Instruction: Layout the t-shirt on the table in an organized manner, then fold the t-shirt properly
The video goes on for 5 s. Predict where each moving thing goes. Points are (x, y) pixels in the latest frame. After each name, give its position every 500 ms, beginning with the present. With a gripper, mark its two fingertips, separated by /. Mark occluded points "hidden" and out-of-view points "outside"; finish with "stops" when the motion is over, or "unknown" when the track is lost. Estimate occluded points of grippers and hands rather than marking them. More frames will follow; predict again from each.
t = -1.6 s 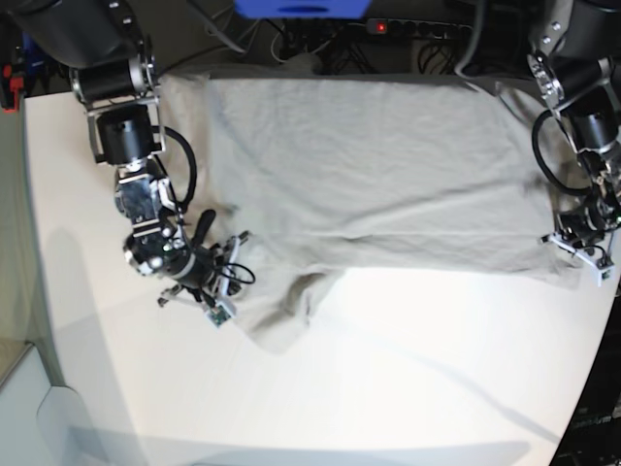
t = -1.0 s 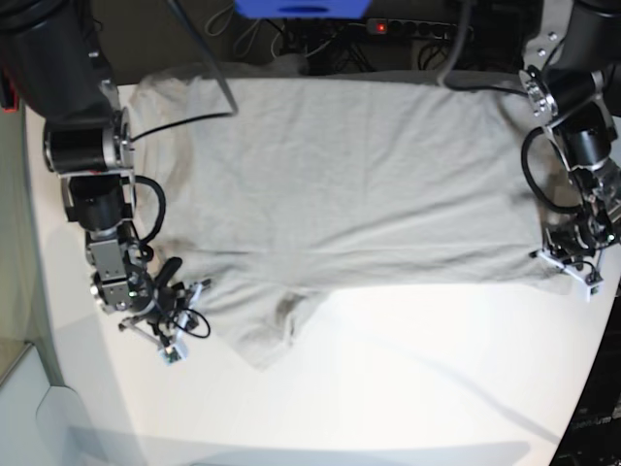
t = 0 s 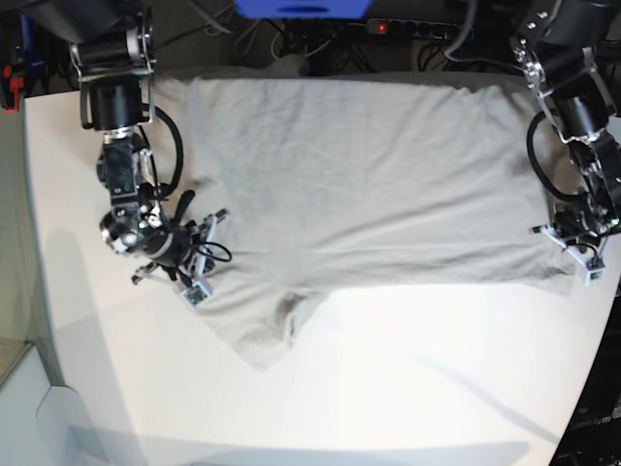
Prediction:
light grey t-shirt: (347, 184) (327, 194) (307, 203) (303, 205) (304, 208) (307, 222) (307, 222) (307, 222) (306, 236) (306, 247) (306, 247)
robot's left gripper: (557, 232)/(555, 232) (532, 253)/(530, 253) (483, 301)/(481, 301) (533, 262)/(531, 262) (495, 246)/(493, 246) (490, 285)/(488, 285) (514, 302)/(512, 302) (486, 256)/(485, 256) (489, 280)/(488, 280) (516, 315)/(514, 315) (549, 196)/(547, 197)
robot's right gripper: (212, 264)/(210, 265) (191, 293)/(189, 293) (148, 344)/(146, 345) (161, 294)/(159, 295) (168, 259)/(166, 260) (159, 313)/(157, 313) (139, 335)/(137, 335) (155, 269)/(153, 269) (166, 305)/(164, 305) (152, 337)/(151, 338) (162, 282)/(160, 283)

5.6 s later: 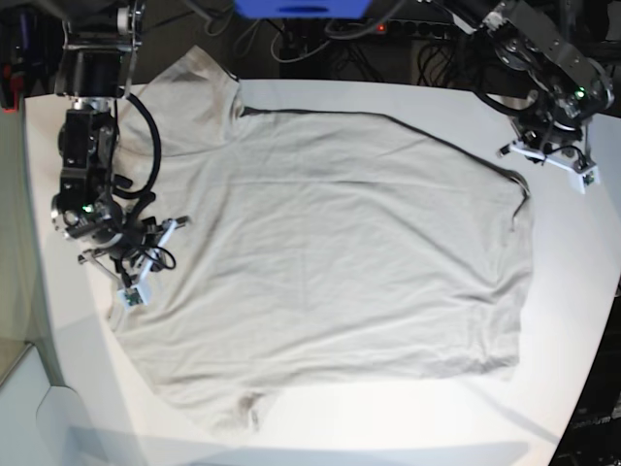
robot's left gripper: (536, 149)/(526, 154) (518, 173)/(494, 186) (504, 172)/(484, 185) (504, 180)/(503, 181) (484, 236)/(483, 237) (441, 268)/(440, 268) (447, 262)/(417, 281) (454, 274)/(428, 291) (487, 221)/(465, 239) (474, 230)/(451, 246) (468, 238)/(445, 256)
robot's right gripper: (164, 265)/(162, 266) (164, 265)/(162, 266) (165, 265)/(163, 266) (165, 265)/(163, 266) (165, 267)/(163, 268) (165, 265)/(163, 266) (166, 264)/(165, 265) (177, 263)/(175, 264) (177, 263)/(175, 264) (177, 264)/(175, 265) (182, 264)/(180, 265)

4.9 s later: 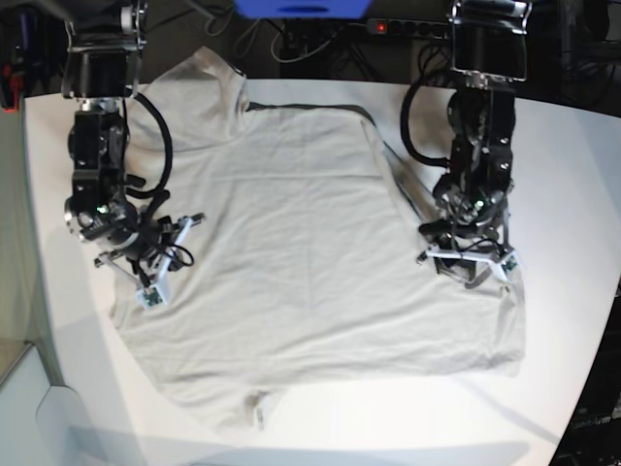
light grey t-shirt: (300, 247) (300, 247) (300, 247) (300, 247) (300, 247) (300, 247) (300, 246) (303, 244) (312, 240) (316, 235) (316, 232)
robot's left gripper: (472, 242)/(449, 259) (458, 252)/(435, 268) (460, 255)/(436, 272) (464, 253)/(440, 269) (463, 253)/(441, 269) (455, 265)/(454, 266) (460, 259)/(459, 260) (495, 227)/(493, 228) (544, 148)/(544, 150) (562, 112)/(562, 113) (556, 149)/(555, 150)
robot's right gripper: (180, 265)/(178, 265) (182, 264)/(180, 265) (182, 264)/(180, 265) (182, 264)/(180, 265) (182, 264)/(180, 265) (182, 264)/(180, 265) (181, 262)/(179, 263) (182, 262)/(180, 262) (191, 255)/(189, 255) (208, 252)/(206, 252) (207, 253)/(205, 253)

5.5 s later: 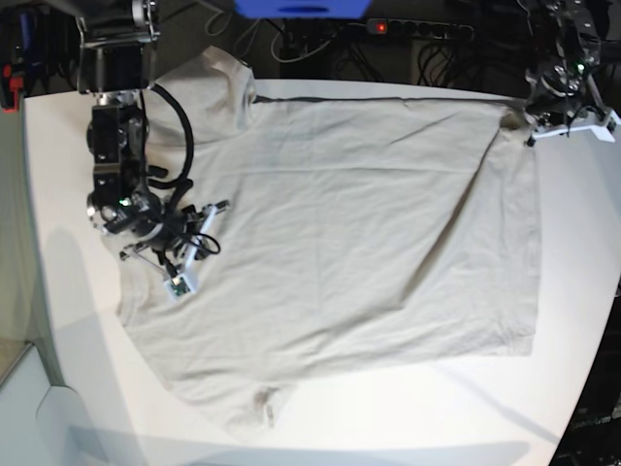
robot's left gripper: (550, 124)/(546, 130) (531, 96)/(517, 123) (532, 156)/(521, 184) (558, 217)/(553, 248) (507, 254)/(500, 265) (523, 260)/(523, 261) (535, 276)/(535, 276) (546, 291)/(546, 291) (528, 301)/(528, 301) (525, 287)/(525, 287) (525, 311)/(524, 311)
robot's right gripper: (208, 253)/(206, 254) (211, 255)/(209, 255) (214, 245)/(212, 246) (190, 258)/(188, 258) (186, 258)/(185, 258) (187, 260)/(185, 261) (187, 261)/(185, 261) (185, 259)/(183, 259) (176, 279)/(174, 280) (143, 272)/(141, 272) (144, 272)/(142, 272)

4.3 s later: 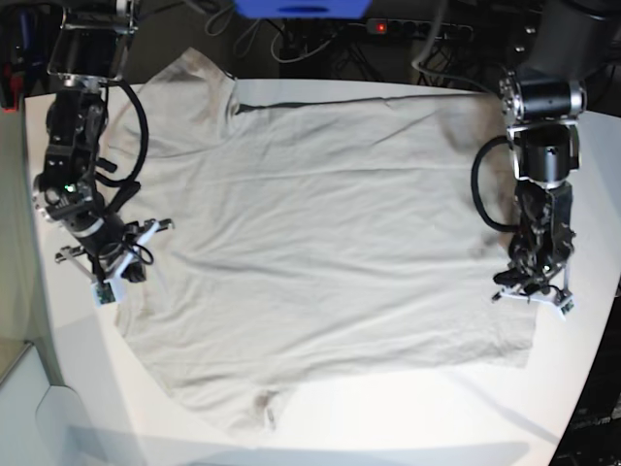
light grey t-shirt: (315, 233) (315, 235) (315, 237) (315, 239) (316, 239) (323, 241) stops
robot's left gripper: (525, 285)/(525, 285) (521, 300)/(521, 300) (535, 328)/(535, 328) (515, 312)/(515, 312) (509, 210)/(509, 210) (519, 211)/(519, 211) (528, 221)/(527, 221) (526, 223)/(526, 223) (540, 248)/(540, 248) (589, 172)/(558, 196) (583, 122)/(549, 133)
robot's right gripper: (144, 279)/(142, 280) (144, 272)/(142, 273) (144, 273)/(142, 273) (141, 318)/(139, 318) (159, 316)/(157, 316) (161, 294)/(159, 294) (158, 280)/(156, 280) (150, 272)/(148, 272) (109, 274)/(106, 274) (128, 213)/(101, 215) (134, 164)/(108, 168)

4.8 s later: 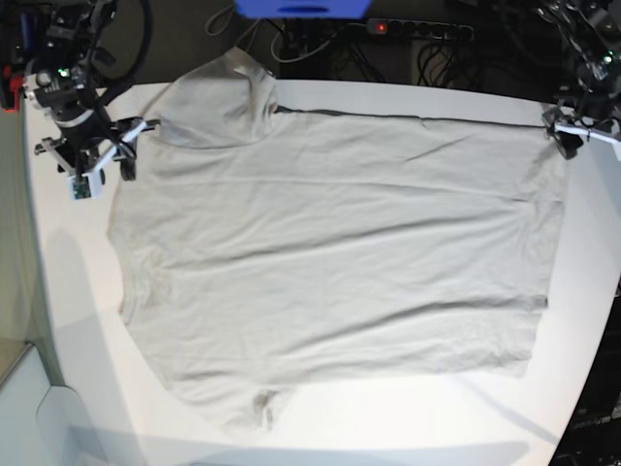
light grey t-shirt: (328, 241) (328, 241) (328, 242) (335, 240) (337, 240) (337, 240) (337, 240) (341, 238) (345, 237) stops
robot's left gripper: (596, 137)/(564, 155) (583, 131)/(549, 141) (582, 136)/(549, 146) (566, 142)/(561, 143) (565, 142)/(564, 143) (601, 140)/(562, 150) (602, 151)/(565, 162) (583, 154)/(570, 158) (568, 158)/(566, 159) stops
robot's right gripper: (133, 178)/(107, 181) (135, 160)/(109, 163) (130, 156)/(104, 159) (130, 158)/(104, 161) (129, 158)/(103, 161) (129, 159)/(104, 163) (128, 160)/(102, 163) (127, 166)/(101, 170) (153, 147)/(127, 156) (176, 106)/(149, 116) (192, 98)/(165, 107)

